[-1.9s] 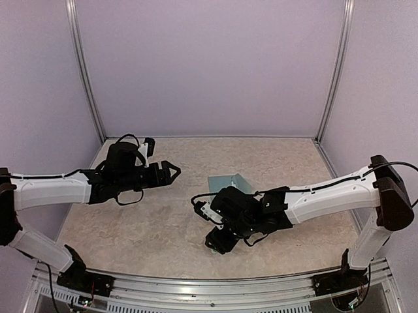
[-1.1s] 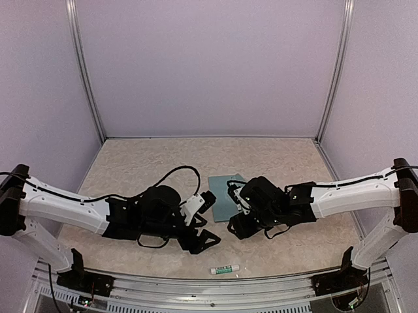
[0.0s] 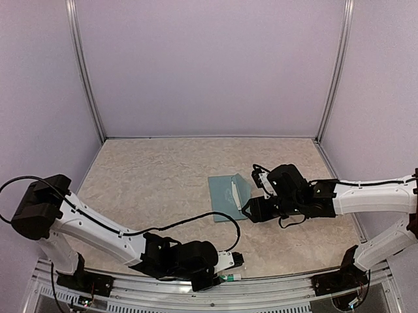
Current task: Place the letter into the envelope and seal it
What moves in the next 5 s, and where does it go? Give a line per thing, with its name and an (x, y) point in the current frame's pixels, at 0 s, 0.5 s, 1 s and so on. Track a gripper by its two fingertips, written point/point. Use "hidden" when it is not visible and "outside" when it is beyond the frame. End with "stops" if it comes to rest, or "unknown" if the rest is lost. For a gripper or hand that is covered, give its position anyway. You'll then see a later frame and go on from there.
green and white glue stick: (227, 278) (226, 275) (225, 269) (221, 220) (218, 192) (217, 193) (214, 199) (215, 204) (216, 206) (196, 179) (188, 165)
small clear cap: (238, 276) (237, 274) hidden hidden (226, 185) (224, 186) (221, 193) (221, 198) hidden hidden hidden
robot's left gripper: (219, 267)/(223, 282) (219, 271)/(221, 280) (216, 260)/(218, 265) (209, 194)/(212, 196) (213, 198)/(214, 201) (211, 195)/(216, 204) (211, 203)/(218, 214) (213, 208)/(215, 211) (214, 208)/(216, 212) (195, 181)/(198, 183) (188, 167)/(191, 168)
robot's right gripper: (243, 210)/(256, 207) (243, 210)/(256, 206) (247, 206)/(259, 204) (235, 193)/(242, 192) (226, 186)/(229, 184) (226, 186)/(226, 186) (217, 190)/(218, 189) (217, 196)/(219, 195) (225, 183)/(227, 183) (251, 174)/(254, 174) (266, 194)/(270, 193)

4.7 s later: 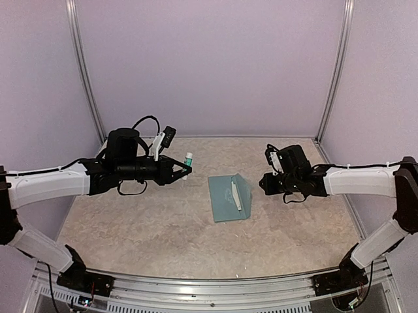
green and white glue stick: (187, 166) (188, 164) (197, 166) (210, 168) (221, 175) (226, 179) (226, 184) (225, 186) (218, 180) (211, 174) (204, 169)
robot's left gripper: (188, 169)/(191, 170) (189, 167)/(191, 168) (189, 165)/(192, 166) (209, 170)/(211, 172) (225, 178)/(226, 181) (230, 184)/(230, 187) (229, 183)/(231, 192) (227, 195)/(228, 201) (226, 194)/(227, 196) (209, 183)/(212, 184) (205, 181)/(208, 182)
robot's right gripper: (261, 184)/(264, 183) (267, 195)/(271, 194) (263, 196)/(275, 194) (253, 161)/(264, 157) (232, 181)/(227, 169) (228, 174)/(224, 167) (226, 173)/(224, 171) (225, 171)/(224, 169) (223, 167)/(222, 165) (204, 158)/(207, 157) (213, 159)/(227, 154)

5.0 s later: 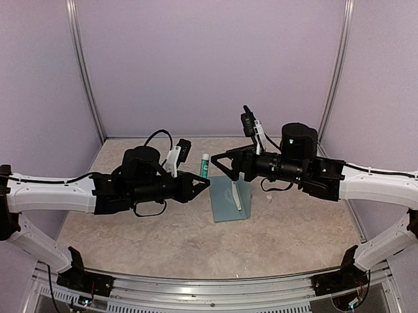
green and white glue stick: (204, 169) (208, 172) (210, 175) (209, 173) (196, 164) (200, 164) (204, 163) (207, 166) (207, 167) (193, 155) (191, 156)
robot's left gripper: (205, 181)/(208, 182) (209, 182)/(210, 184) (213, 190)/(213, 192) (212, 186)/(213, 188) (196, 175)/(200, 176) (199, 176)/(203, 178) (209, 180)/(210, 183) (213, 186)/(213, 189) (210, 179)/(211, 181) (194, 170)/(198, 170) (194, 170)/(197, 171)
robot's right gripper: (213, 159)/(227, 154) (218, 166)/(219, 156) (213, 168)/(210, 161) (208, 164)/(208, 163) (192, 154)/(194, 154) (201, 160)/(212, 156) (213, 165)/(212, 158) (207, 168)/(205, 163) (203, 161)/(203, 159) (187, 153)/(191, 152) (195, 160)/(209, 156)

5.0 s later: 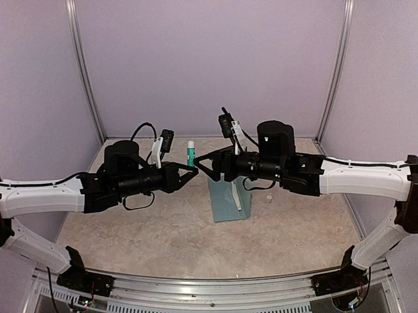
green and white glue stick: (191, 156) (199, 167) (203, 172) (201, 167) (190, 167) (197, 168) (205, 170) (207, 173) (203, 168) (197, 164) (203, 161)
robot's left gripper: (194, 170)/(197, 171) (202, 181)/(203, 183) (206, 189)/(206, 192) (204, 183)/(205, 185) (191, 178)/(195, 179) (198, 180)/(201, 181) (205, 185)/(206, 188) (210, 193)/(210, 196) (201, 173)/(204, 175) (196, 176)/(201, 177) (202, 173)/(205, 174)
robot's right gripper: (195, 160)/(209, 156) (204, 162)/(205, 153) (203, 168)/(201, 162) (198, 163)/(198, 161) (187, 158)/(190, 157) (201, 155)/(212, 152) (214, 166)/(210, 154) (205, 173)/(201, 168) (195, 152)/(197, 150) (193, 154)/(196, 154) (208, 152)/(218, 147)

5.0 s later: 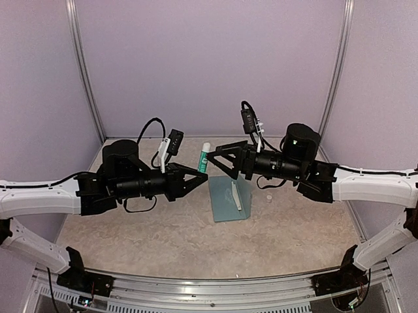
green and white glue stick: (204, 160) (199, 157) (195, 154) (195, 157) (195, 156) (195, 154) (198, 159) (197, 160) (193, 155) (190, 151) (191, 150)
robot's left gripper: (204, 175)/(207, 176) (209, 181)/(210, 183) (200, 171)/(204, 173) (191, 172)/(196, 173) (194, 168)/(197, 169) (198, 170)/(200, 171) (201, 175)/(203, 177) (202, 178)/(203, 180) (189, 163)/(193, 164) (187, 166)/(190, 167) (193, 165)/(195, 166)
robot's right gripper: (208, 156)/(216, 150) (207, 161)/(206, 157) (194, 150)/(196, 149) (189, 151)/(193, 151) (199, 153)/(211, 147) (196, 162)/(200, 156) (197, 159)/(197, 155) (197, 158)/(197, 156) (185, 142)/(188, 141) (195, 150)/(205, 148) (188, 156)/(195, 152)

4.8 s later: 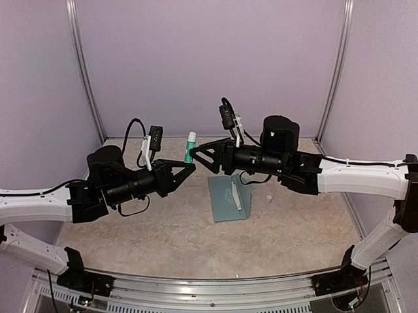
green and white glue stick: (190, 150) (194, 151) (204, 152) (207, 161) (206, 167) (208, 168) (213, 156) (210, 146) (211, 142) (242, 154) (249, 183)
robot's left gripper: (191, 165)/(194, 166) (194, 167)/(196, 168) (186, 164)/(195, 168) (197, 160)/(206, 162) (204, 158)/(208, 159) (207, 162)/(209, 162) (210, 142)/(212, 143) (206, 134)/(208, 134) (204, 134)/(209, 135) (192, 157)/(204, 158) (222, 181)/(231, 183)
robot's right gripper: (190, 153)/(199, 149) (188, 157)/(190, 156) (202, 157)/(203, 156) (205, 168)/(206, 166) (205, 175)/(205, 172) (204, 178)/(207, 173) (212, 165)/(213, 160) (210, 149)/(208, 147) (209, 146)/(209, 145) (240, 155)/(243, 155) (247, 185)/(251, 186)

